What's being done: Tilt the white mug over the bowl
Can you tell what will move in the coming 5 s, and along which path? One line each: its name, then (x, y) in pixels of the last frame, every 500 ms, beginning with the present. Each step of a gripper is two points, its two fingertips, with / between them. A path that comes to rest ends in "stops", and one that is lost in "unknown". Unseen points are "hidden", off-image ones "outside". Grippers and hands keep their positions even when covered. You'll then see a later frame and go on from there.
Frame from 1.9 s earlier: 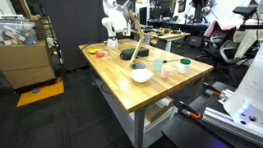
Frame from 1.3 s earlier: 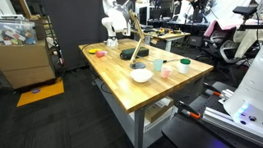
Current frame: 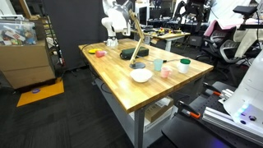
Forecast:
gripper: (196, 31)/(179, 28) (195, 32)/(178, 28) (193, 32)/(177, 28) (189, 37)/(174, 32) (188, 37)/(173, 32) (185, 42)/(171, 38) (181, 47)/(168, 44) (181, 47)/(168, 43) (183, 52)/(172, 49) (183, 59)/(173, 57) (182, 59)/(173, 56)

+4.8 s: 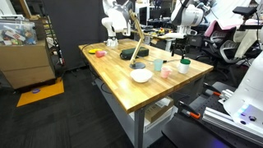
white mug with green interior: (184, 66) (184, 66) (184, 66) (184, 66) (184, 65) (184, 64) (183, 63) (184, 59) (186, 56) (189, 54) (189, 53)
gripper: (183, 59)/(173, 56) (183, 60)/(174, 58) (183, 65)/(175, 62) (182, 68)/(174, 66) (179, 68)/(175, 67) (177, 68)/(176, 68) (177, 68)/(176, 68) (176, 62)/(175, 61) (179, 59)/(178, 58) (185, 60)/(184, 60) (186, 60)/(184, 60)

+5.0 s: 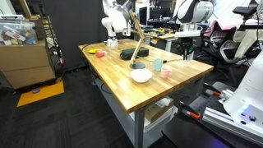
white mug with green interior: (189, 53) (180, 54) (174, 55) (168, 57) (162, 58) (160, 59) (159, 60) (158, 61) (157, 62) (156, 64) (154, 64)
gripper: (186, 60)/(184, 60) (179, 60)/(178, 60) (171, 63)/(170, 63) (171, 62)/(170, 63) (168, 63)/(167, 64) (170, 65)/(170, 66) (173, 60)/(173, 61) (169, 62)/(168, 63) (169, 62)/(168, 63) stops

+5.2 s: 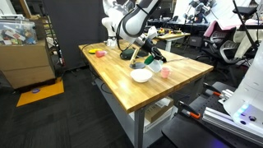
white mug with green interior: (153, 64) (152, 63) (151, 62) (152, 62) (151, 61) (150, 60) (150, 60) (150, 59) (147, 63) (144, 68) (147, 67)
gripper: (164, 60)/(164, 61) (161, 56)/(162, 57) (159, 54)/(159, 55) (158, 53)/(158, 53) (156, 52)/(157, 52) (155, 51)/(156, 51) (155, 51)/(156, 51) (155, 50)/(156, 50) (157, 58)/(157, 58) (153, 65)/(153, 65) (157, 67)/(157, 67)

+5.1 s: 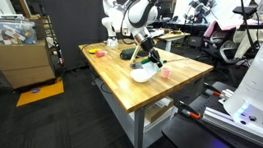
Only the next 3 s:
white mug with green interior: (149, 67) (158, 69) (164, 71) (161, 75) (159, 76) stops
gripper: (160, 67)/(160, 67) (169, 71)/(169, 71) (172, 76)/(172, 76) (170, 80)/(169, 81) (167, 79)/(164, 80) (167, 77)/(160, 80) (168, 67)/(161, 71)

